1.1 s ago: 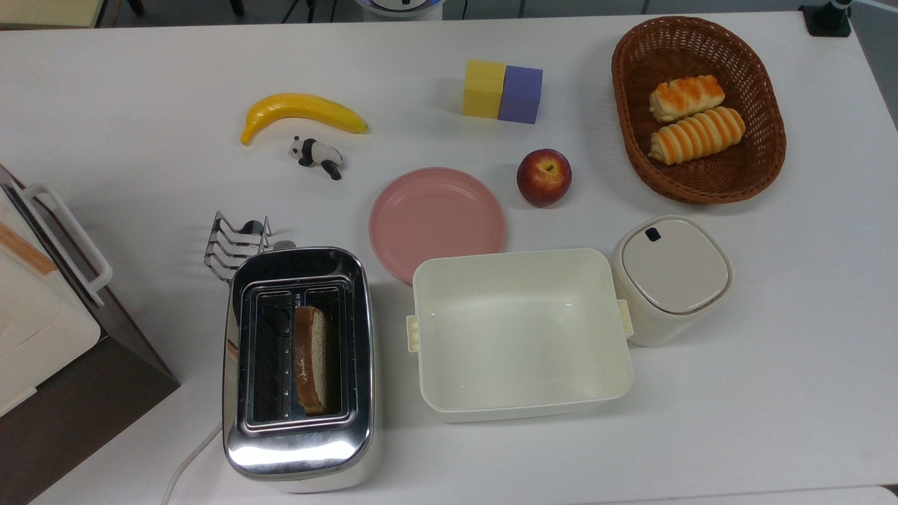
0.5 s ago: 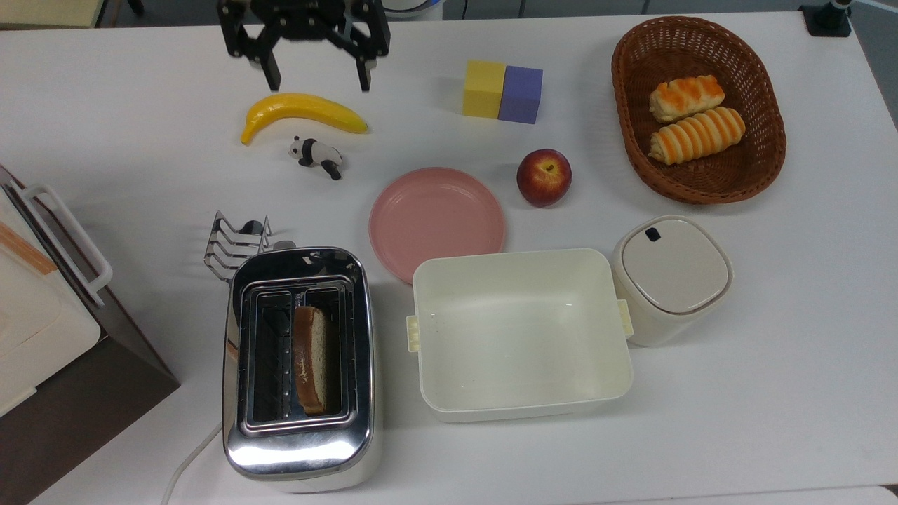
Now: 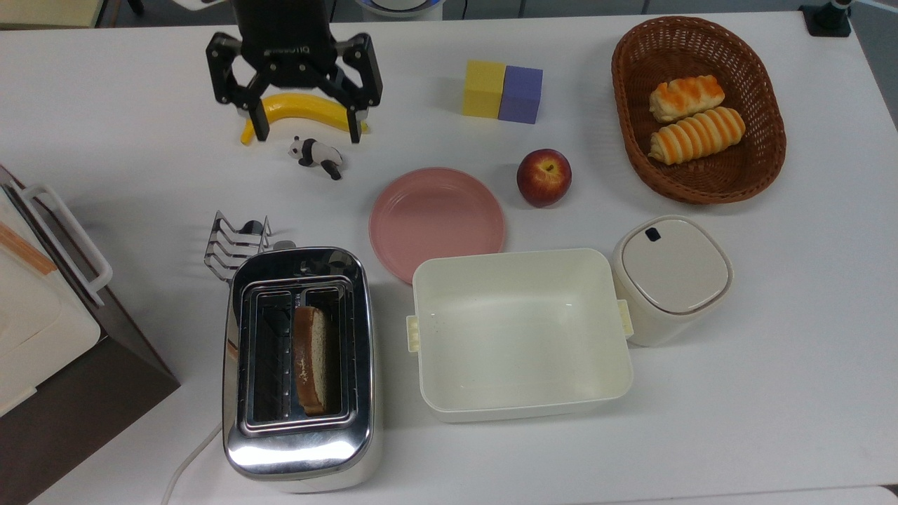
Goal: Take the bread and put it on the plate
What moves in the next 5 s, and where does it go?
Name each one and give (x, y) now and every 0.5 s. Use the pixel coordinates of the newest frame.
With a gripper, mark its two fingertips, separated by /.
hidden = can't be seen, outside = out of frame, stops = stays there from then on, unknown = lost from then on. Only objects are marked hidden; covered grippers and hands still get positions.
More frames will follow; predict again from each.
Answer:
slice of brown bread: (313, 359) (313, 359) (313, 359) (313, 359) (313, 359) (313, 359) (312, 359) (305, 357) (288, 347) (269, 297) (309, 205)
gripper: (268, 136)/(353, 138) (244, 244)/(329, 250) (228, 276)/(316, 283) (240, 301)/(326, 306) (261, 321)/(348, 322) (279, 341)/(330, 342) (300, 345)/(312, 345) (291, 342)/(302, 343) (266, 314)/(278, 315) (246, 252)/(259, 253) (285, 168)/(297, 169)

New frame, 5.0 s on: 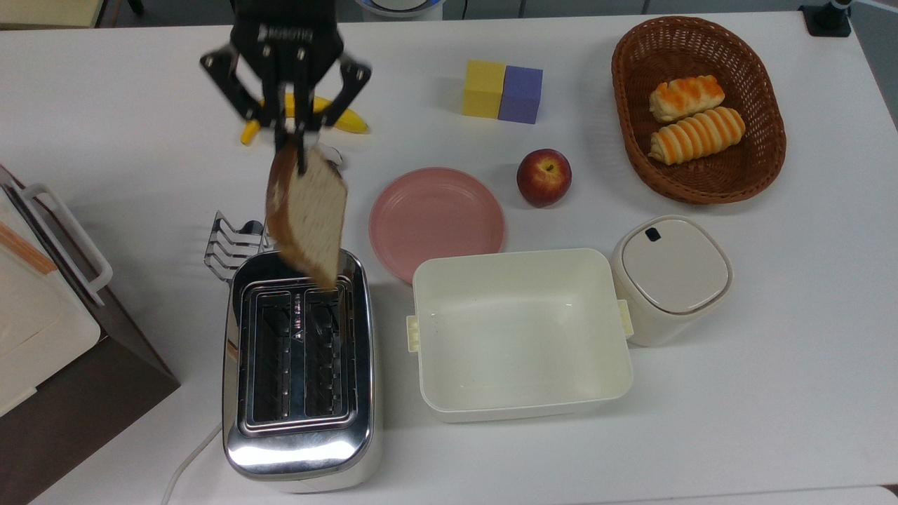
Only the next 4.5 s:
slice of brown bread: (307, 212) (350, 85) (394, 143) (389, 166) (381, 190) (381, 193) (375, 218) (361, 240) stops
gripper: (282, 176)/(294, 177) (329, 45)/(340, 45) (381, 128)/(390, 127) (379, 155)/(387, 154) (375, 184)/(383, 183) (375, 185)/(383, 184) (352, 186)/(405, 179) (346, 184)/(412, 175) (334, 171)/(406, 164) (287, 82)/(369, 85)

